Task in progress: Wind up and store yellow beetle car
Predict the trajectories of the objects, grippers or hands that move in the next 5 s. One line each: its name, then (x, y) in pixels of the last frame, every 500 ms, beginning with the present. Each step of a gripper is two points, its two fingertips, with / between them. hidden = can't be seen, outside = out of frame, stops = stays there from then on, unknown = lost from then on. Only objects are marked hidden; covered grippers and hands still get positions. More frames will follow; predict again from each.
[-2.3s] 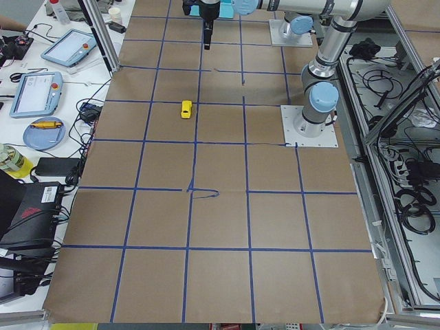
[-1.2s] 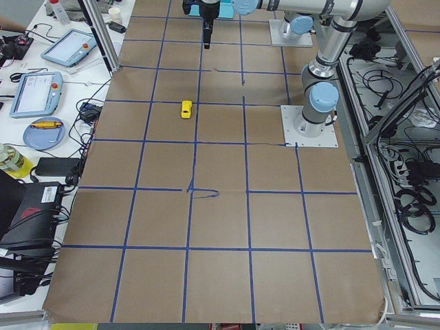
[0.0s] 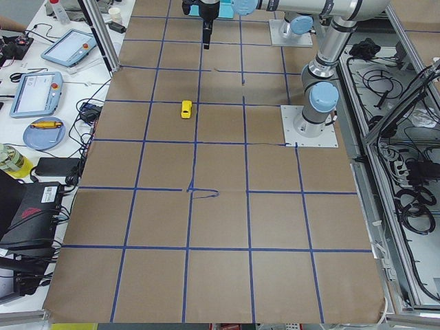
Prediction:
robot's left gripper: (206, 49)/(208, 35) (207, 49)/(208, 35) (207, 49)/(208, 34) (207, 49)/(208, 34) (206, 50)/(208, 35) (194, 61)/(203, 48) (180, 75)/(197, 70) (174, 91)/(191, 92) (175, 98)/(192, 99) (177, 104)/(194, 104) (178, 106)/(192, 106)

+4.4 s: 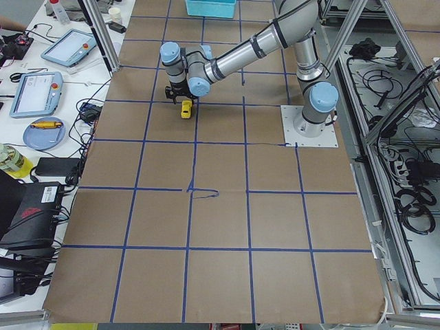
yellow beetle toy car: (186, 109) (186, 109) (186, 109) (185, 109) (184, 109) (184, 109) (185, 110) (185, 113) (184, 116) (184, 119) (183, 124)
robot's left gripper: (176, 103)/(193, 103) (178, 105)/(193, 105) (180, 107)/(190, 107) (181, 107)/(189, 107) (181, 107)/(188, 107) (182, 108)/(189, 108) (182, 109)/(189, 108) (182, 111)/(189, 110) (182, 114)/(189, 113) (181, 119)/(188, 118) (180, 124)/(187, 124)

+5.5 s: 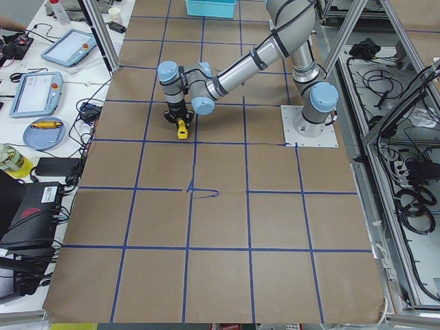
yellow beetle toy car: (182, 129) (184, 122) (185, 114) (187, 93) (188, 60) (190, 27) hidden hidden hidden (190, 21) (190, 20)
robot's left gripper: (179, 128)/(187, 128) (179, 132)/(187, 131) (177, 131)/(189, 131) (173, 130)/(191, 129) (172, 123)/(190, 120) (174, 97)/(189, 89) (186, 66)/(197, 54) (200, 47)/(206, 34) (207, 45)/(211, 31) stops
robot's right gripper: outside outside outside outside outside outside outside (212, 0)/outside (203, 5)/outside (198, 11)/(185, 6) (199, 17)/(186, 14)

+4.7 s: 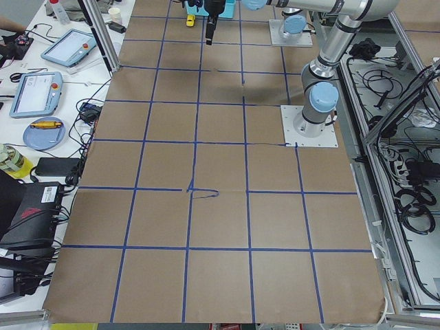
green-labelled drink bottle: (11, 159) hidden hidden hidden hidden hidden hidden hidden hidden hidden (1, 159)
robot's right gripper: (198, 13)/(185, 9) (199, 18)/(186, 15) (199, 21)/(186, 19) (195, 22)/(189, 21) (192, 17)/(185, 16) (191, 3)/(185, 2) outside outside outside (216, 2)/(210, 1) outside

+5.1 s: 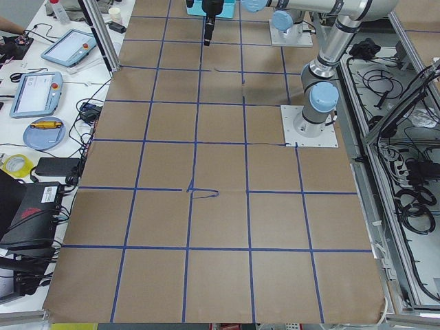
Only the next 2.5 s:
green-labelled drink bottle: (1, 159) (5, 159) (8, 160) stops

